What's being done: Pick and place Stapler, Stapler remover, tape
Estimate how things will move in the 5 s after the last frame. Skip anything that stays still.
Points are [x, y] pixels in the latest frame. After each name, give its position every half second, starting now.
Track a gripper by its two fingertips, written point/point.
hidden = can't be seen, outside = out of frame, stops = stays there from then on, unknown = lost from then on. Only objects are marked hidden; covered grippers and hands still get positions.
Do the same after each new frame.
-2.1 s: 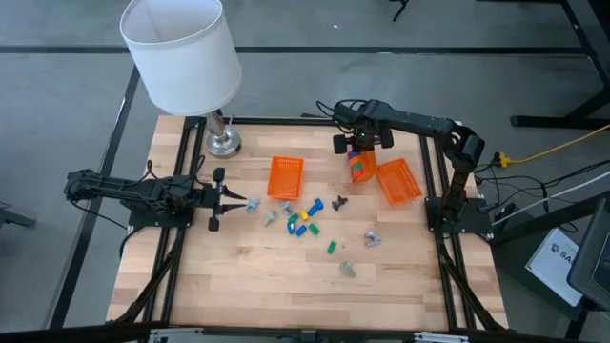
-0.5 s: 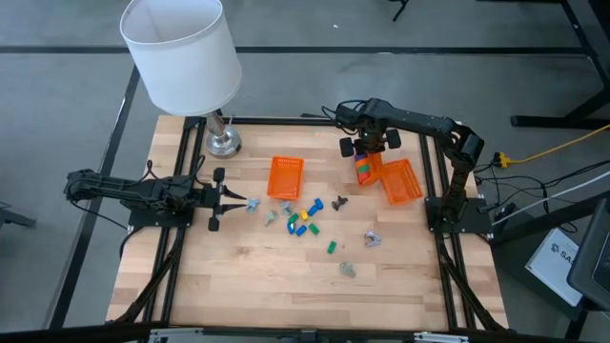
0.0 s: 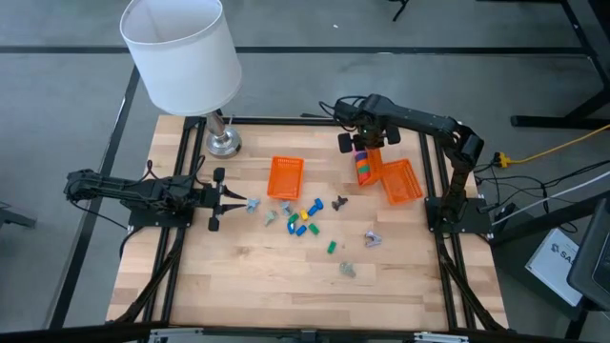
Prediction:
orange basket with tape rolls: [368, 166] [368, 166] [368, 166] [369, 164] [359, 162] [335, 165] [328, 162] stops
stack of colorful tape rolls: [362, 166] [362, 166] [362, 166] [364, 164] [356, 161] [331, 167] [323, 165] stops
robot's right gripper: [365, 149]/[372, 148] [363, 153]/[370, 152] [365, 157]/[371, 155] [370, 154]/[370, 154] [368, 150]/[368, 150] [348, 157]/[348, 157] [335, 153]/[339, 152] [336, 149]/[346, 146] [335, 153]/[346, 147] [336, 187]/[345, 179] [336, 223]/[346, 215]

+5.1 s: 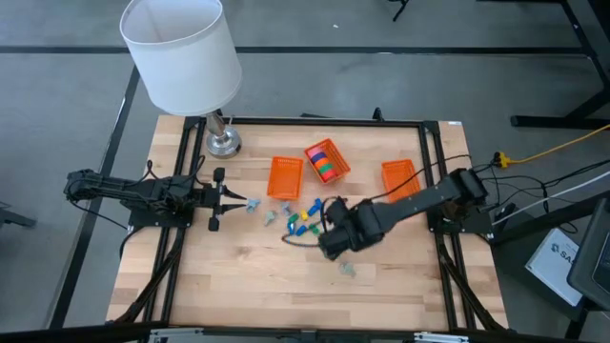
robot's right gripper: [337, 230]/[346, 222] [335, 251]/[340, 240] [343, 254]/[349, 243] [364, 251]/[372, 241] [379, 251]/[384, 241] [375, 248]/[379, 238] [368, 247]/[371, 236] [373, 246]/[374, 240] [373, 245]/[373, 244] [371, 242]/[371, 242] [378, 213]/[378, 213]

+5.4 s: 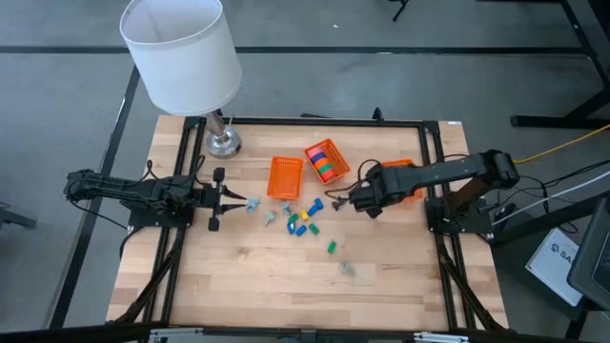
robot's right gripper: [392, 190]/[392, 190] [398, 180]/[398, 180] [395, 177]/[395, 177] [397, 181]/[399, 180] [391, 182]/[395, 180] [377, 189]/[380, 187] [356, 204]/[359, 200] [344, 213]/[345, 207] [346, 220]/[346, 213] [344, 213]/[344, 206] [344, 210]/[345, 203]

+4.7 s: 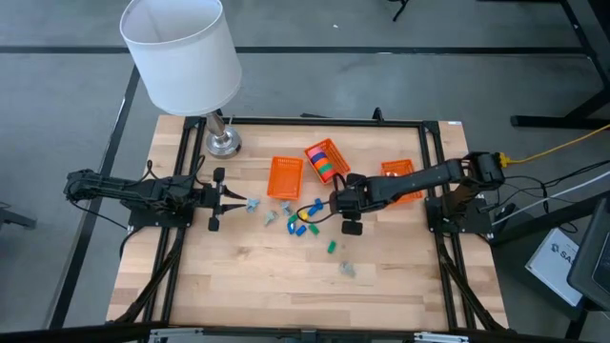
robot's right gripper: [345, 210]/[345, 203] [343, 209]/[344, 202] [342, 208]/[343, 201] [340, 205]/[342, 198] [341, 200]/[341, 198] [350, 197]/[350, 197] [371, 189]/[371, 189] [397, 173]/[397, 173] [404, 172]/[404, 172] [397, 173]/[398, 172] [390, 174]/[391, 173]

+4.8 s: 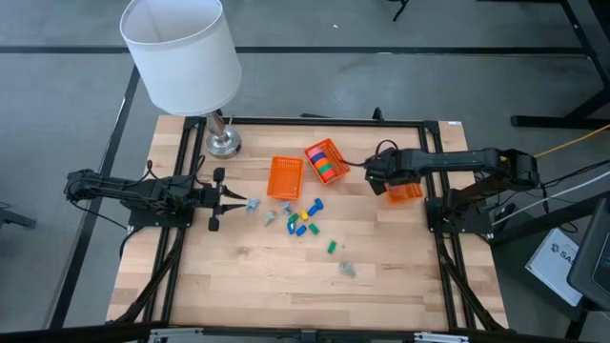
robot's right gripper: [395, 174]/[397, 173] [378, 185]/[379, 184] [343, 209]/[345, 204] [323, 216]/[324, 207] [328, 241]/[327, 232] [346, 265]/[345, 255] [356, 273]/[354, 263] [351, 269]/[350, 260] [346, 264]/[345, 255] stops

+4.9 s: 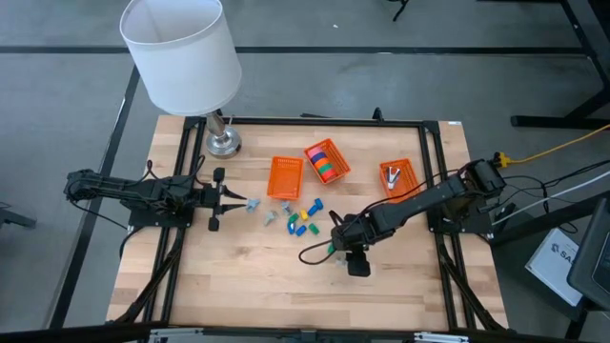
grey-green staple remover: [343, 262] [344, 262] [345, 262] [349, 251] [352, 244] hidden hidden hidden hidden hidden hidden
robot's right gripper: [347, 260]/[346, 250] [347, 264]/[346, 255] [346, 260]/[346, 260] [348, 254]/[348, 254] [358, 233]/[358, 233] [370, 201]/[370, 201] [381, 186]/[382, 186] [391, 185]/[391, 185] [398, 182]/[398, 182] [393, 178]/[394, 177] [387, 182]/[389, 180]

